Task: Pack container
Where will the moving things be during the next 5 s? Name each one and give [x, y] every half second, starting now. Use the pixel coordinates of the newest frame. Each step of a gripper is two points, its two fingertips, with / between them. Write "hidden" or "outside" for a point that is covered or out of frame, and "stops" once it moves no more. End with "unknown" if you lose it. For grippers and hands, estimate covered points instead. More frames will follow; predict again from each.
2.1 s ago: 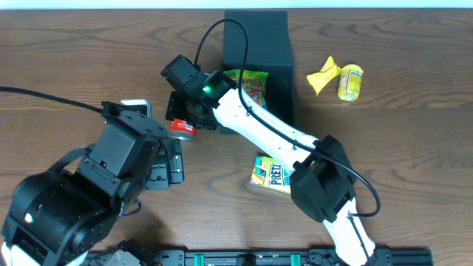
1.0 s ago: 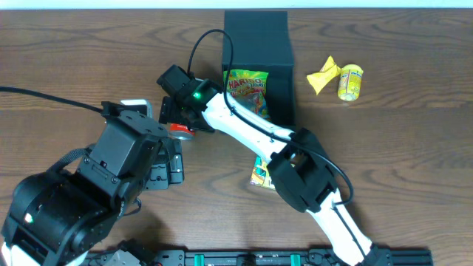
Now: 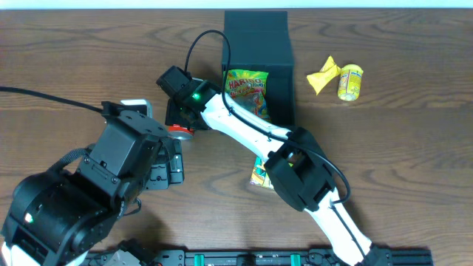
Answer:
small red can: [182, 124] [189, 124] [200, 111] [222, 101] [255, 97] [276, 104] [282, 106] [282, 108] [281, 109] hidden hidden
right gripper: [168, 118]/[199, 123] [174, 120]/[204, 122] [182, 110]/[216, 110] [204, 100]/[239, 98] [236, 94]/[272, 94] [259, 101]/[292, 101] [266, 105]/[298, 103] [267, 107]/[297, 105] [266, 108]/[299, 106] [263, 113]/[301, 109] [260, 121]/[303, 112]

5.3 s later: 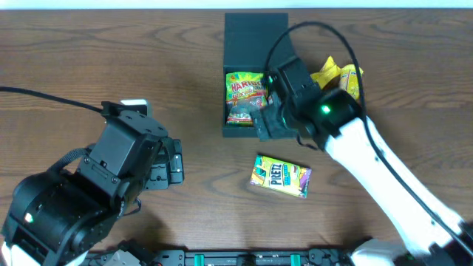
green Pretz box: [281, 176] [281, 176] [281, 176] [281, 176] [280, 176] [279, 177] [278, 176] [277, 175] [274, 170] [265, 160] [252, 140]
right gripper: [259, 126]/[305, 115] [277, 171]/[298, 138] [283, 194]/[296, 153] [286, 202]/[297, 160] [286, 200]/[297, 160] [285, 197]/[296, 161] [285, 194]/[296, 162] [285, 191]/[296, 164] [283, 185]/[295, 160] [277, 176]/[292, 152] [268, 162]/[286, 138]

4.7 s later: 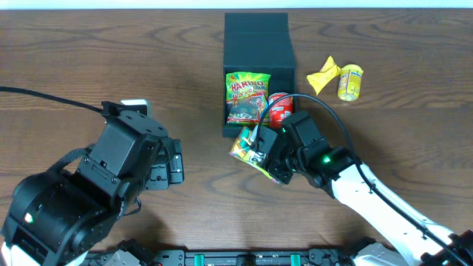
green Pretz box: [260, 154] [246, 131] [254, 110] [249, 94] [239, 101] [242, 103] [248, 102] [247, 101] [244, 101] stops
right gripper: [274, 172]/[290, 148] [263, 156]/[282, 132] [259, 132]/[286, 117] [246, 109]/[277, 103] [237, 110]/[266, 105] [239, 110]/[266, 106] [244, 108]/[269, 106] [243, 104]/[267, 103] [249, 110]/[268, 109] [250, 112]/[266, 110] [249, 113]/[263, 110]

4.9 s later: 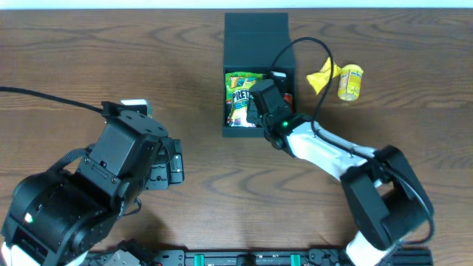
right gripper: [250, 112]/[263, 109] [248, 113]/[262, 112] [246, 114]/[260, 114] [243, 115]/[257, 116] [236, 113]/[250, 113] [238, 106]/[251, 106] [240, 107]/[252, 106] [242, 107]/[254, 106] [245, 105]/[256, 104] [249, 100]/[260, 99] [252, 96]/[263, 95]

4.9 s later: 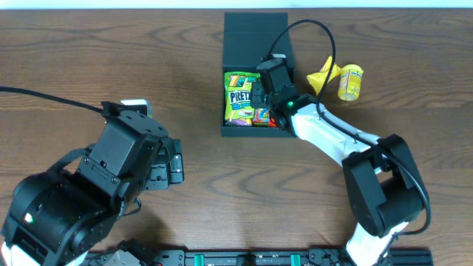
right gripper: [253, 96]/[263, 95] [251, 97]/[262, 96] [252, 96]/[263, 96] [285, 91]/[314, 95] [330, 83]/[375, 92] [343, 78]/[385, 87] [343, 77]/[381, 85] [345, 77]/[373, 83] [347, 78]/[365, 82] [343, 78]/[359, 81] [341, 75]/[357, 78]

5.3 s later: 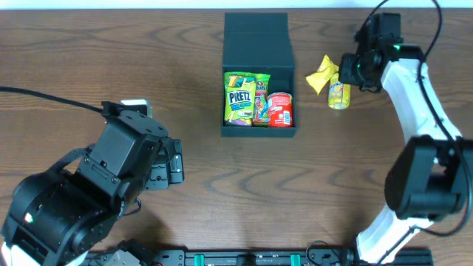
small yellow bottle: [340, 91] [340, 91] [340, 91] [339, 91] [339, 91] [338, 92] [335, 92] [332, 90] [323, 85] [304, 82] [291, 84]
right gripper: [342, 72]/[358, 75] [333, 71]/[378, 78] [324, 81]/[366, 89] [321, 83]/[363, 92] [322, 85]/[358, 94] [323, 87]/[353, 94] [322, 88]/[350, 94] [319, 86]/[347, 92] [311, 82]/[338, 86] [293, 81]/[320, 81] [279, 89]/[305, 77]

